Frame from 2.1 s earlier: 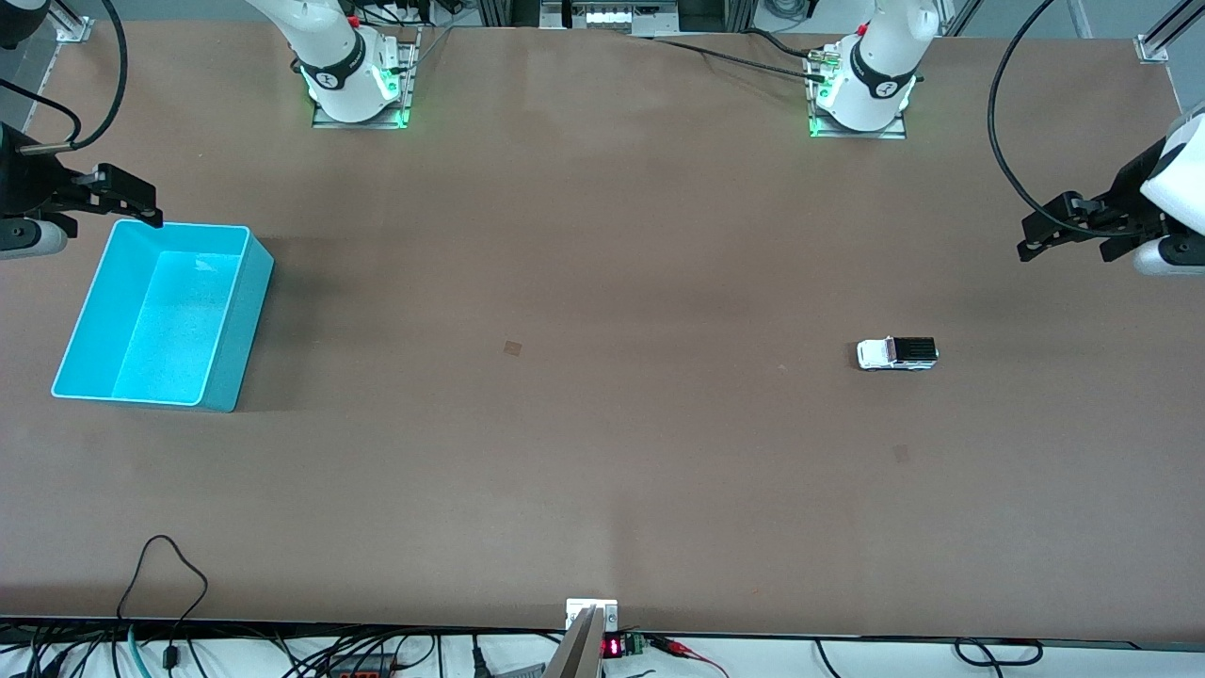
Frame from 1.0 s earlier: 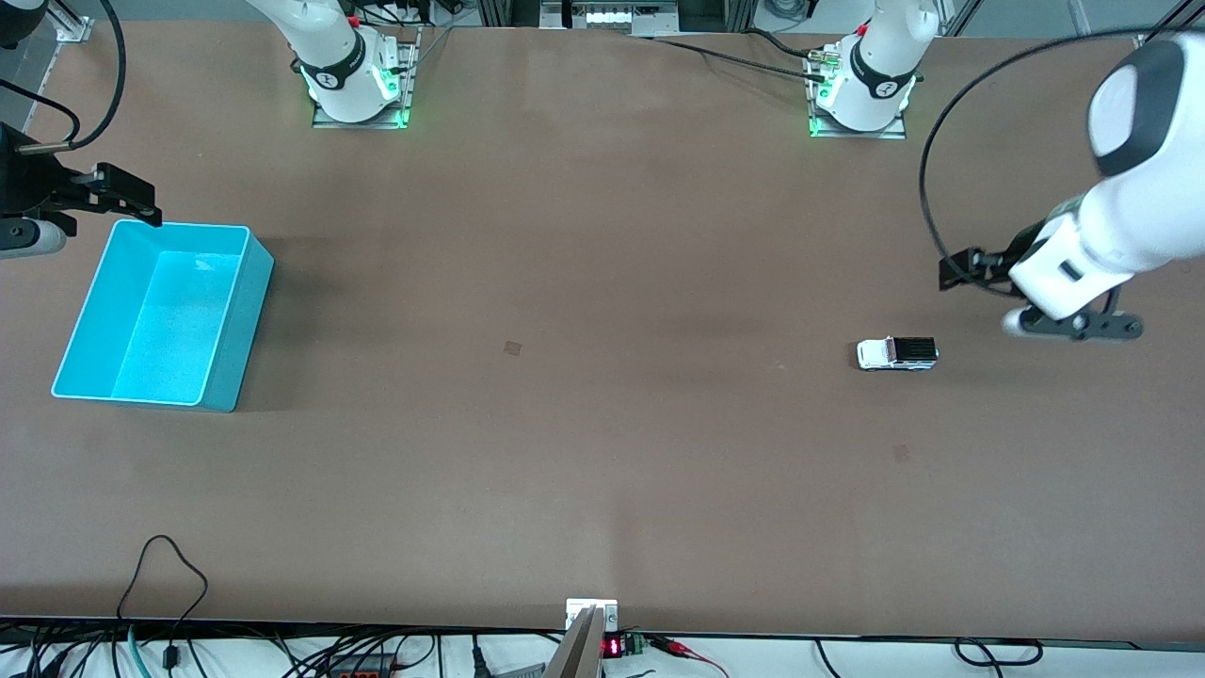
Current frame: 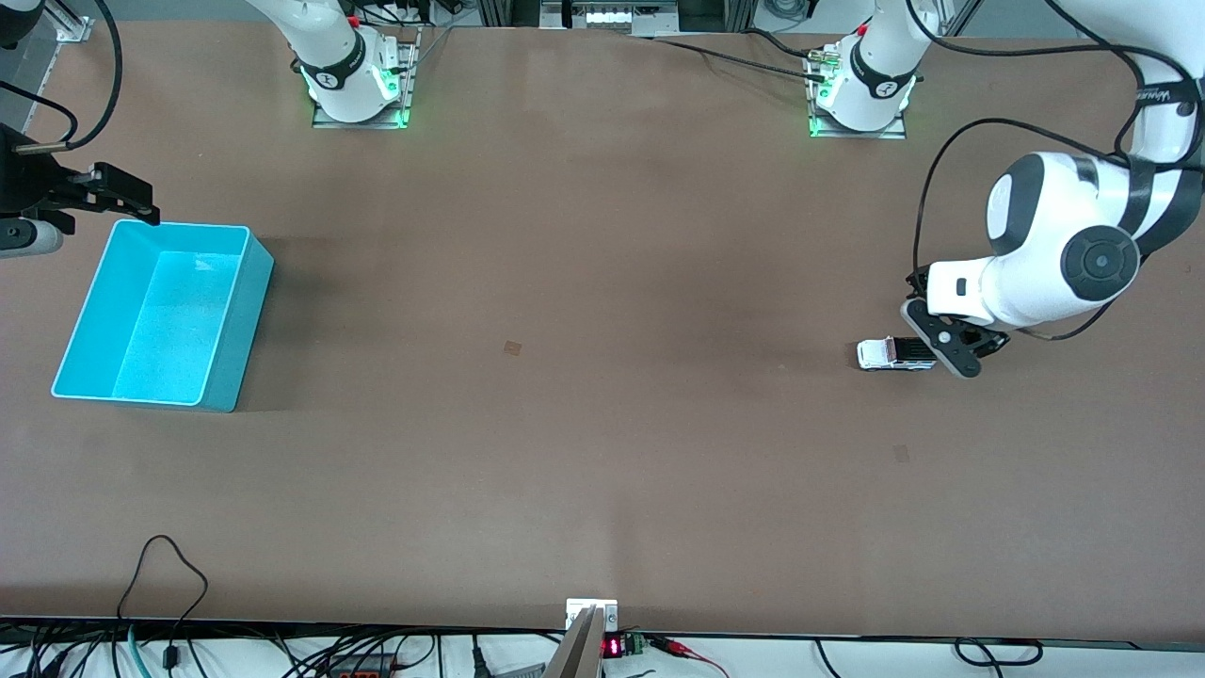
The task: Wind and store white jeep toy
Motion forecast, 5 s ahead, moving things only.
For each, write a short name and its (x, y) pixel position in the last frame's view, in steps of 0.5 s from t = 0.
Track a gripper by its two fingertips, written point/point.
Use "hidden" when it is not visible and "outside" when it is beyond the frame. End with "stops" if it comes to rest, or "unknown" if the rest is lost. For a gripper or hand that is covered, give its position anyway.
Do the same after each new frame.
robot's left gripper: (912, 297)/(950, 339) (916, 312)/(931, 362) (916, 324)/(923, 373) (910, 320)/(916, 367) (906, 324)/(913, 371) (905, 325)/(912, 371) (903, 329)/(909, 369) (903, 336)/(907, 364) stops

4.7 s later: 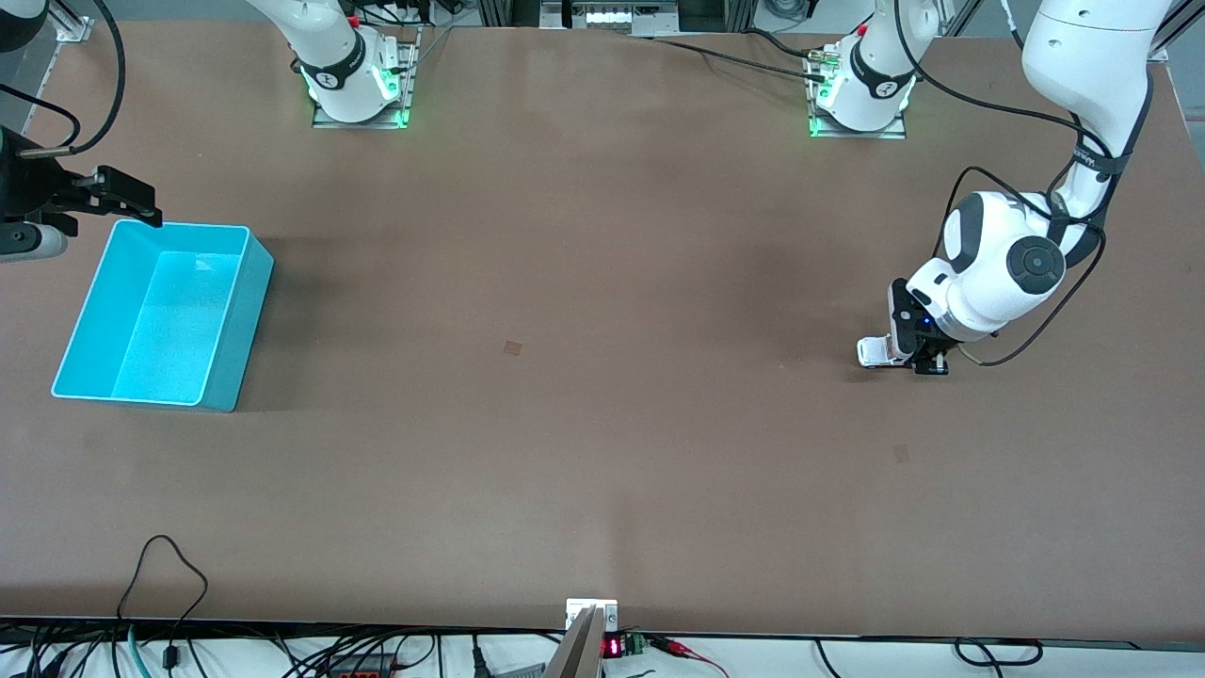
white jeep toy: (898, 352) (902, 352) (911, 352) (927, 353) (945, 355) (964, 356) (982, 356) (993, 356) (965, 357) (891, 358) (787, 362)
robot's left gripper: (904, 338)/(907, 364) (906, 338)/(909, 364) (918, 339)/(920, 364) (934, 341)/(936, 367) (950, 343)/(953, 369) (973, 344)/(978, 369) (989, 344)/(995, 369) (1004, 343)/(1009, 368) (985, 330)/(989, 376) (990, 321)/(989, 373) (933, 321)/(930, 373)

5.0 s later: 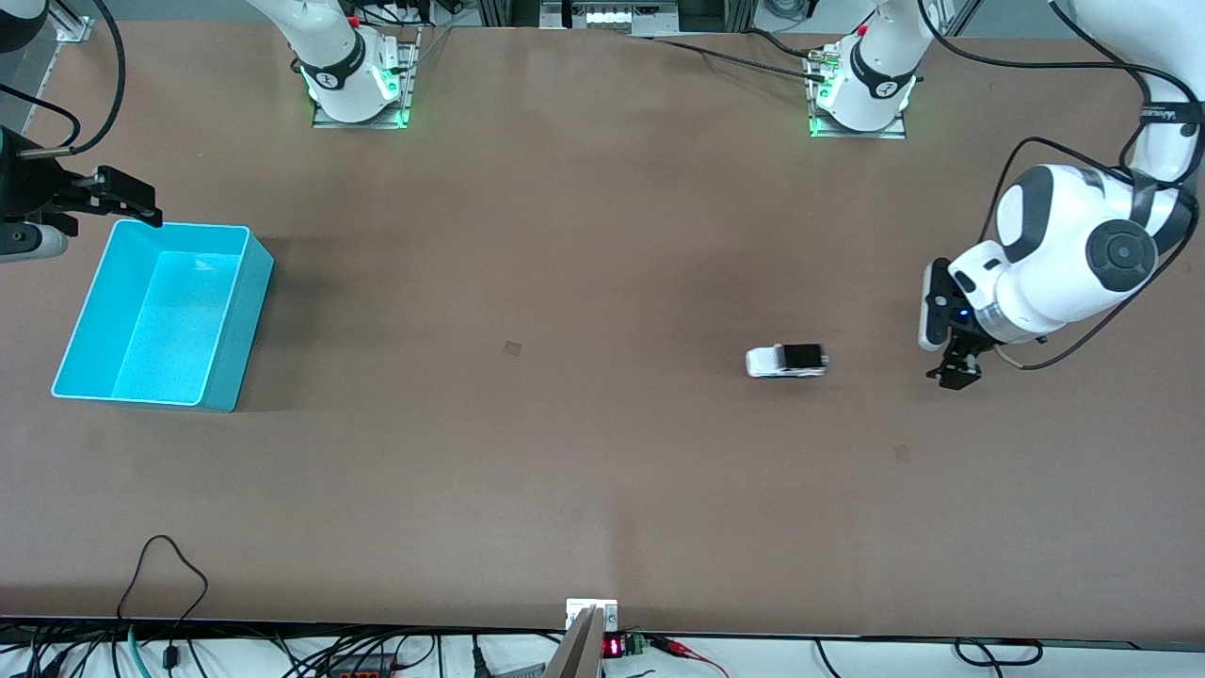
white jeep toy: (787, 362) (672, 365) (565, 367) (458, 369) (423, 370) (400, 370) (384, 371) stops
robot's left gripper: (933, 321)/(930, 373) (903, 329)/(925, 381) (900, 344)/(945, 385) (921, 343)/(980, 364) (953, 312)/(1017, 318) (995, 297)/(1061, 301) (1007, 276)/(1077, 281) (1021, 265)/(1094, 270) (1016, 267)/(1088, 269) stops
robot's right gripper: (79, 227)/(156, 220) (77, 227)/(154, 220) (74, 227)/(151, 220) (84, 233)/(159, 225) (165, 259)/(234, 244) (226, 288)/(281, 253) (263, 322)/(302, 275) (305, 342)/(329, 291) (346, 359)/(356, 308) (371, 375)/(379, 327) (377, 382)/(383, 335)

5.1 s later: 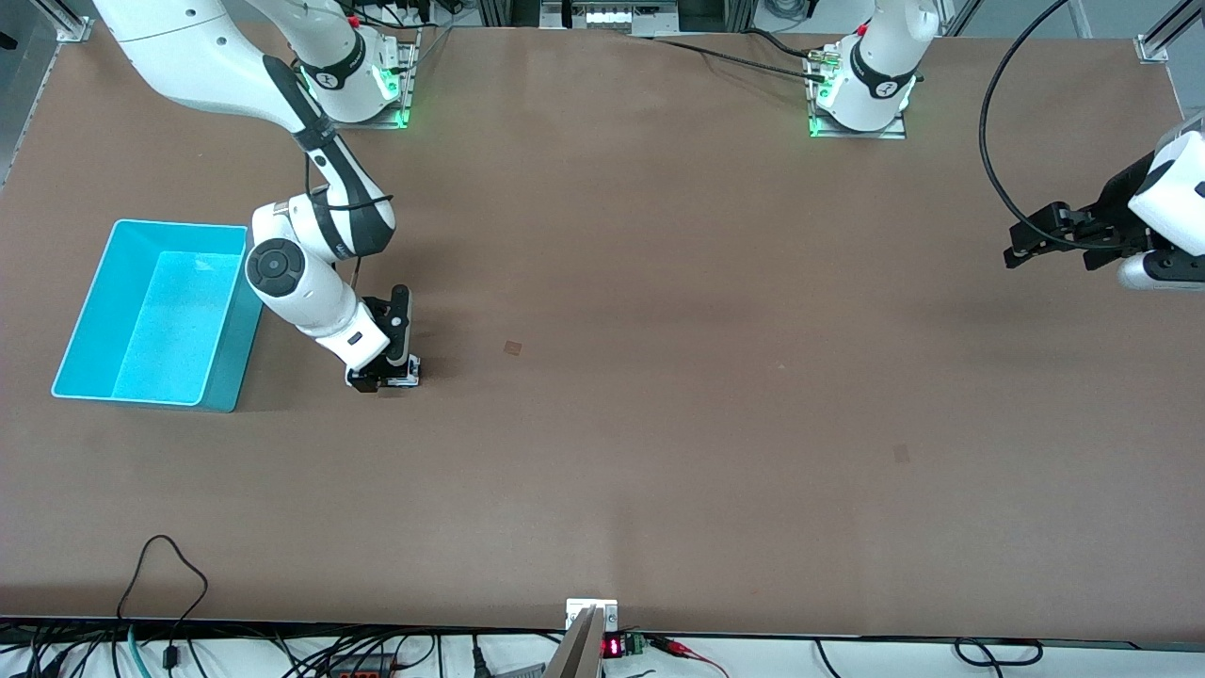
white jeep toy: (384, 371) (384, 371) (377, 371) (370, 371) (335, 360) (301, 344) (249, 330) (186, 320) (155, 312) (171, 304) (187, 296)
robot's right gripper: (378, 382)/(384, 336) (381, 383)/(386, 342) (383, 378)/(385, 353) (371, 384)/(374, 359) (326, 374)/(332, 346) (302, 355)/(310, 327) (251, 343)/(256, 314) (176, 334)/(181, 305) (146, 329)/(155, 301) (146, 324)/(166, 301) (170, 305)/(195, 292)

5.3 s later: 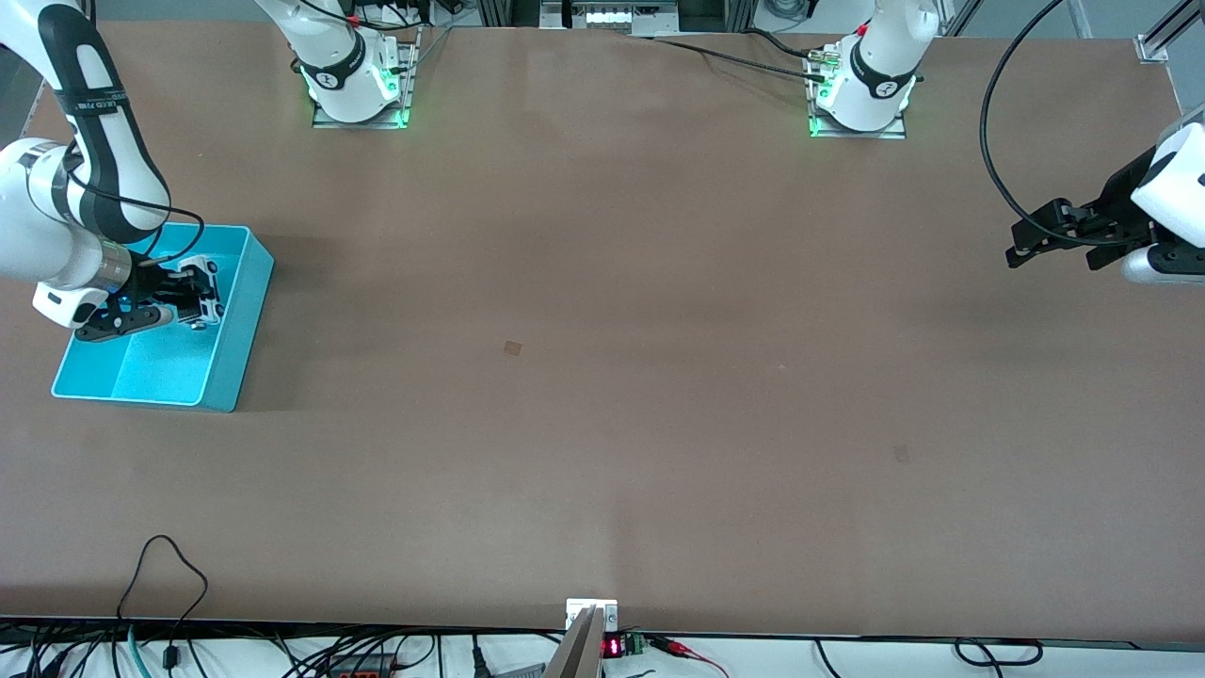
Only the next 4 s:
robot's right gripper: (181, 300)/(207, 293) (179, 295)/(206, 297) (181, 300)/(208, 302) (181, 304)/(209, 306) (164, 303)/(213, 306) (104, 311)/(163, 316) (58, 298)/(125, 303) (51, 251)/(128, 250) (118, 242)/(195, 236)

